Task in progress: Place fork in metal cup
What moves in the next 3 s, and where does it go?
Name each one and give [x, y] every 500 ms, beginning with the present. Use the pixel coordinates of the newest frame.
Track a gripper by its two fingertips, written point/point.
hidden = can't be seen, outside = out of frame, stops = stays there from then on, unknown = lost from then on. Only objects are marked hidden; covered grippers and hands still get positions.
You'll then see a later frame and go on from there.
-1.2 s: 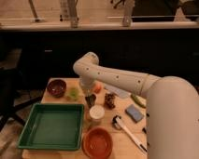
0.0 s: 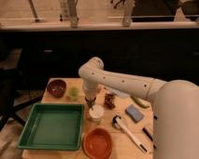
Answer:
robot's right gripper: [90, 100]/[89, 100] [90, 101]/[89, 101] [90, 101]/[89, 101] [91, 100]/[90, 100] [94, 100]/[86, 101] [100, 99]/[81, 102] [100, 98]/[80, 102]

